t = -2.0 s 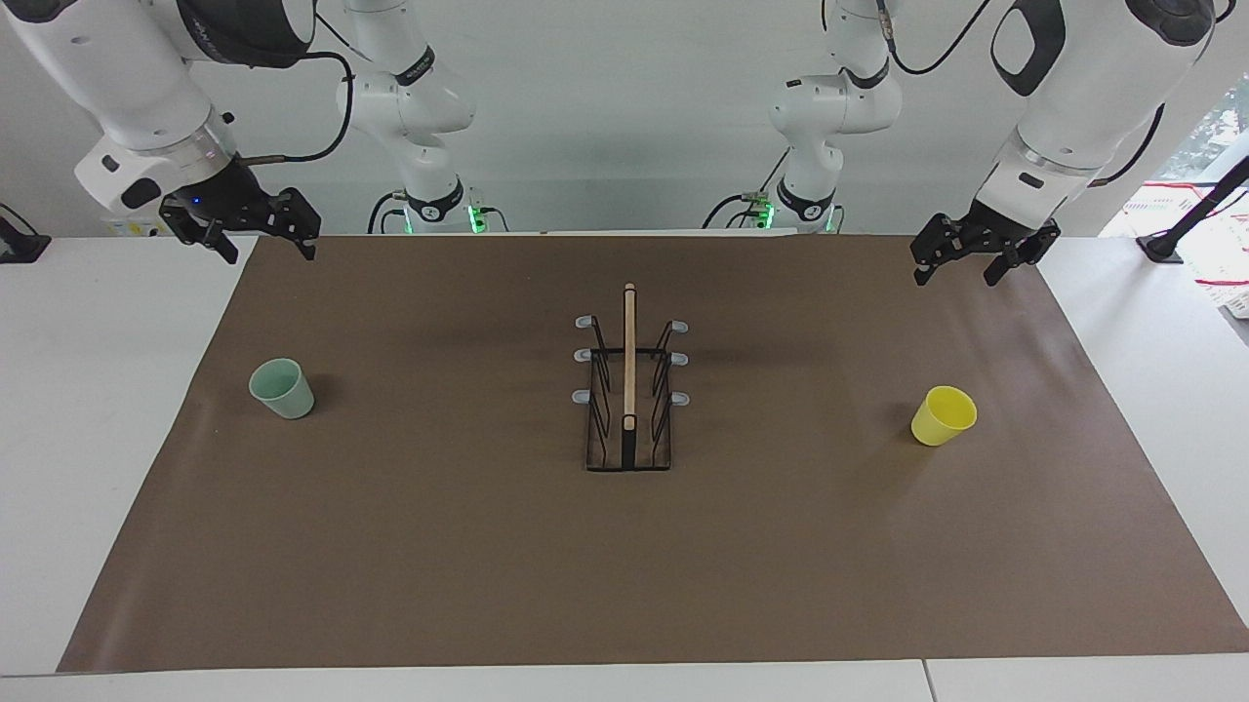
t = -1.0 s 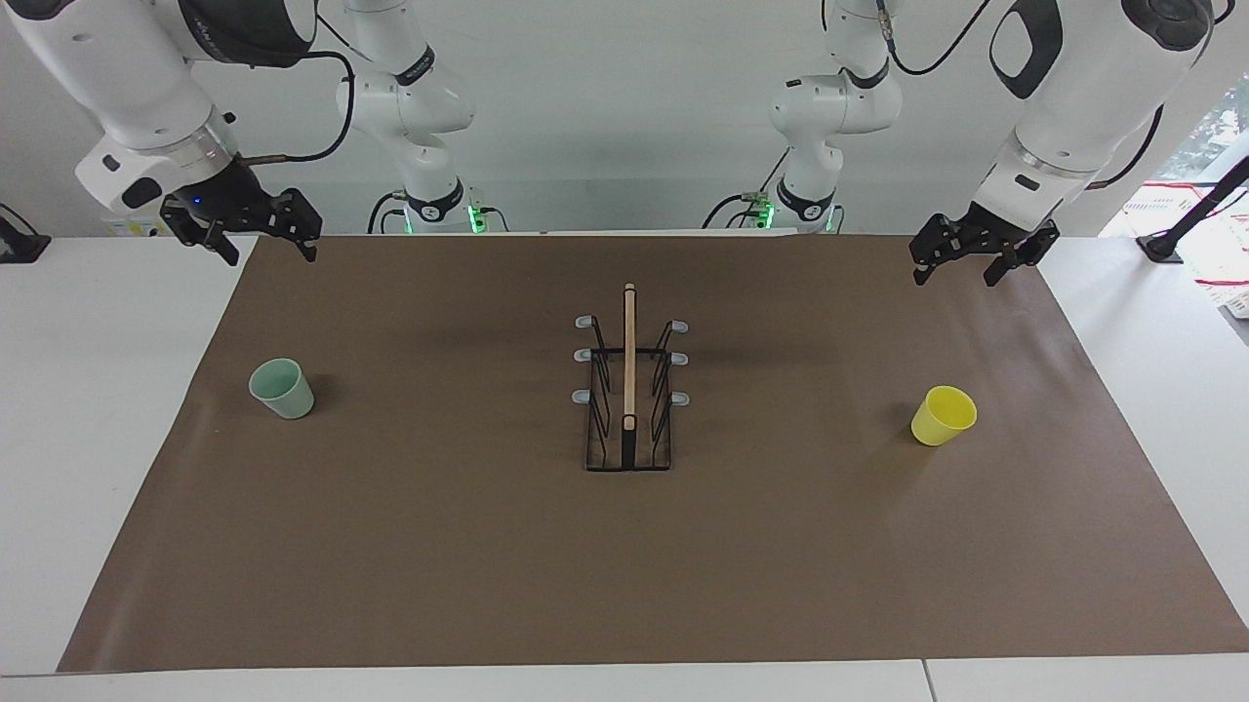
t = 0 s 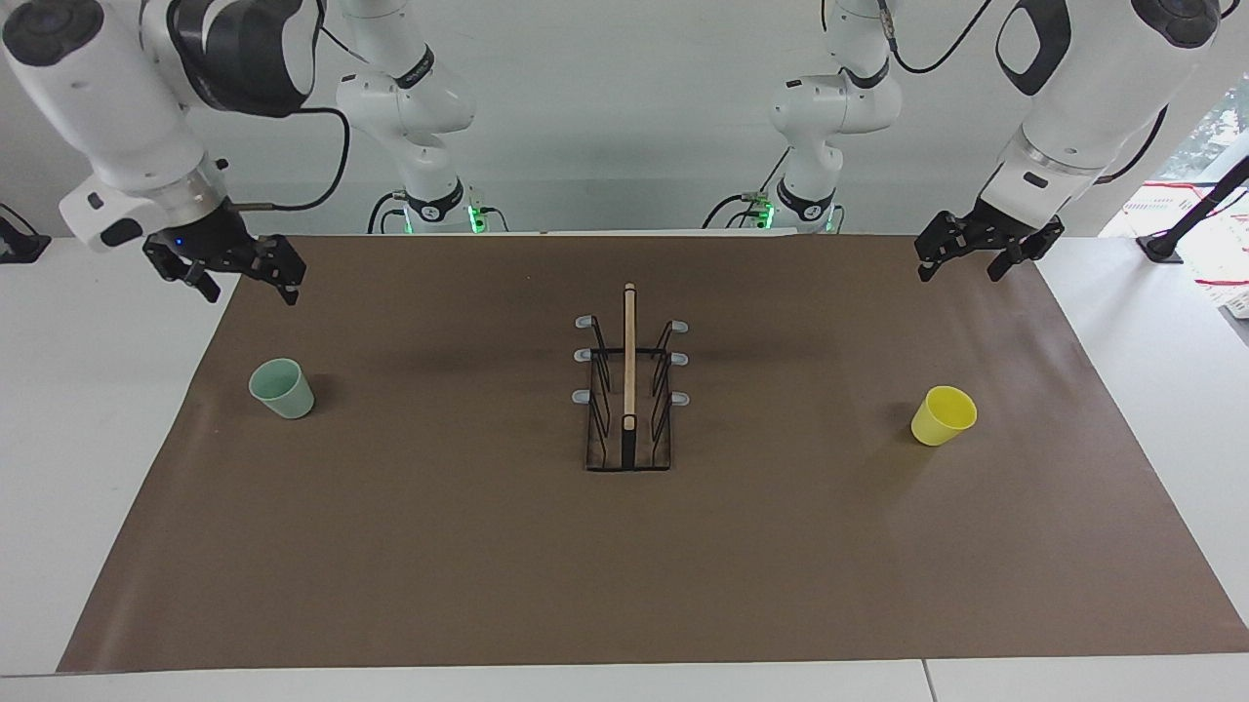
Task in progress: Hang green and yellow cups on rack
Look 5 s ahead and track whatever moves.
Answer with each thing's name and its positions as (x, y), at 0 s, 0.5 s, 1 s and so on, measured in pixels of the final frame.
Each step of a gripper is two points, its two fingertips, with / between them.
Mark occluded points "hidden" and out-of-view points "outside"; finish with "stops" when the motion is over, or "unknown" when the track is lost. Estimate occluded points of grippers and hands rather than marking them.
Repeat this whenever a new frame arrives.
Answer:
green cup: (281, 388) (281, 388) (281, 388) (281, 388) (281, 388) (281, 388) (281, 388) (275, 386) (265, 386) (252, 377) (279, 381)
yellow cup: (943, 415) (943, 415) (943, 415) (943, 415) (943, 415) (943, 415) (943, 415) (941, 413) (942, 405) (898, 378) (823, 350)
robot's left gripper: (928, 277)/(992, 276) (963, 293)/(1017, 285) (1015, 389)/(1033, 350) (1074, 443)/(1045, 391) (1021, 435)/(991, 388) (979, 439)/(943, 396) (961, 444)/(920, 405) (953, 443)/(916, 409) (960, 438)/(927, 411) (919, 409)/(898, 380) (834, 380)/(839, 351)
robot's right gripper: (217, 295)/(290, 298) (244, 358)/(321, 356) (292, 378)/(341, 340) (328, 394)/(337, 343) (326, 410)/(324, 361) (308, 413)/(311, 368) (283, 418)/(289, 374) (267, 418)/(272, 374) (256, 413)/(263, 383) (216, 397)/(240, 372) (264, 395)/(297, 374)

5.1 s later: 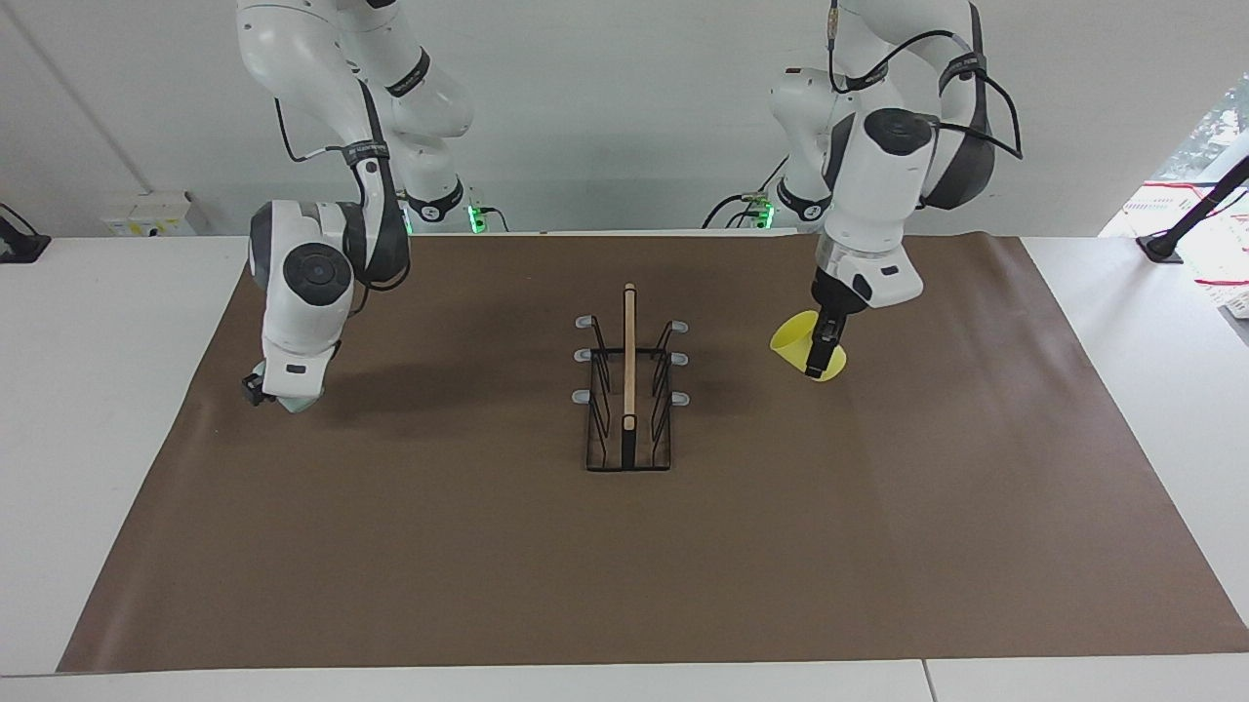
green cup: (289, 384) (362, 351) (396, 330) (431, 298) (476, 275) (536, 277) (564, 291) (574, 304) (578, 310) stops
yellow cup: (808, 345) (756, 335) (715, 331) (688, 317) (673, 316) (673, 341) stops
robot's left gripper: (814, 375)/(822, 347) (757, 358)/(772, 331) (716, 355)/(733, 328) (690, 336)/(709, 310) (671, 327)/(694, 301) (678, 321)/(718, 289) (775, 333)/(828, 312) (889, 341)/(944, 334) (950, 306)/(1011, 303) (989, 266)/(1052, 267) (989, 264)/(1052, 265)
robot's right gripper: (266, 397)/(300, 376) (341, 356)/(375, 335) (392, 347)/(418, 318) (442, 323)/(454, 285) (495, 296)/(503, 256) (551, 299)/(561, 260) (581, 325)/(592, 287) (585, 326)/(596, 288) (586, 337)/(598, 299) stops

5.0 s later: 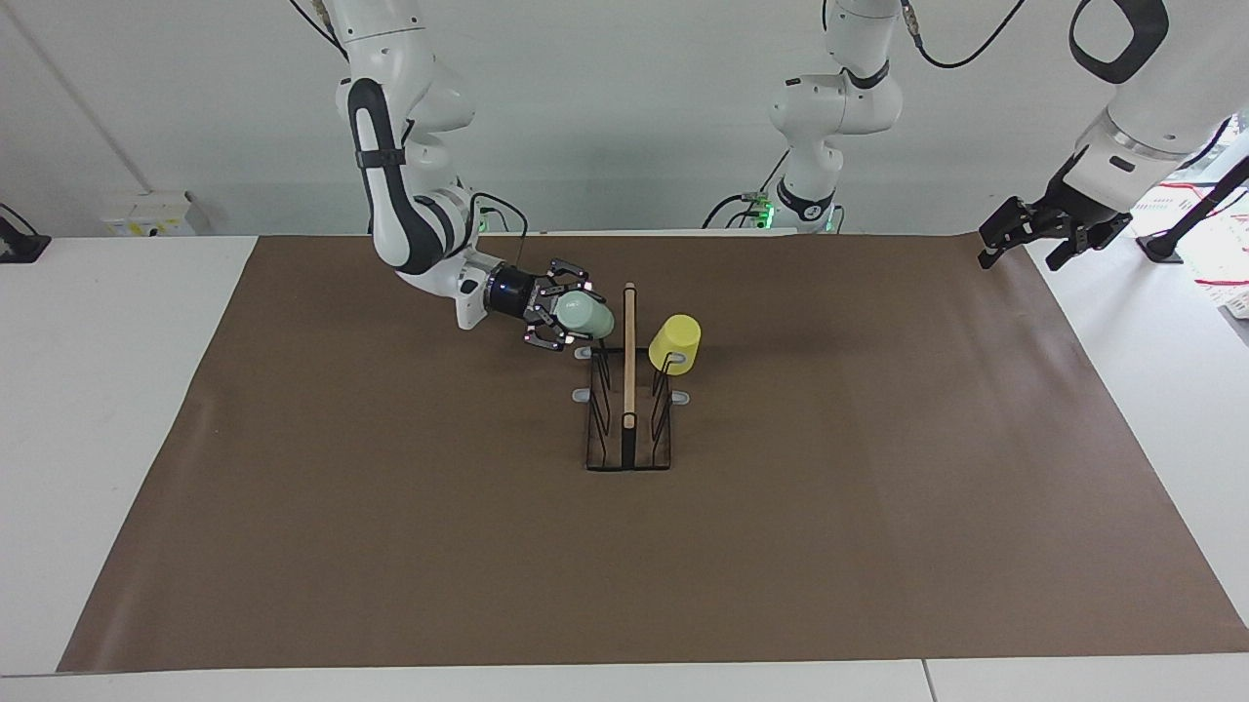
green cup: (584, 314) (584, 317) (587, 321) (594, 329) stops
robot's right gripper: (594, 338)/(607, 303) (592, 340)/(605, 306) (596, 345)/(610, 312) (591, 348)/(610, 303) (528, 350)/(543, 299) (427, 352)/(440, 298) (342, 348)/(371, 294) (293, 314)/(346, 271) (285, 249)/(354, 231) (277, 245)/(347, 241) (262, 247)/(332, 245)

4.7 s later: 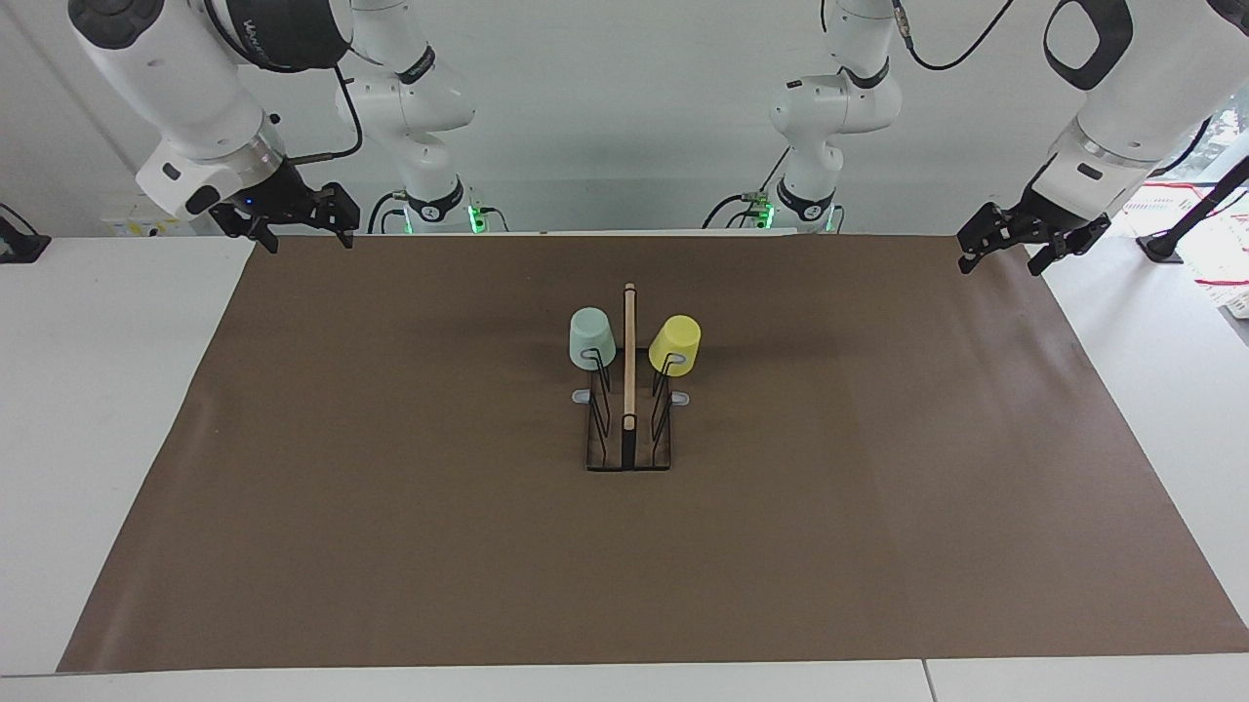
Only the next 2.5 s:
robot's right gripper: (275, 247)/(345, 243) (253, 246)/(322, 245) (255, 249)/(325, 247) (255, 251)/(326, 250) (243, 258)/(316, 256) (241, 258)/(314, 256)

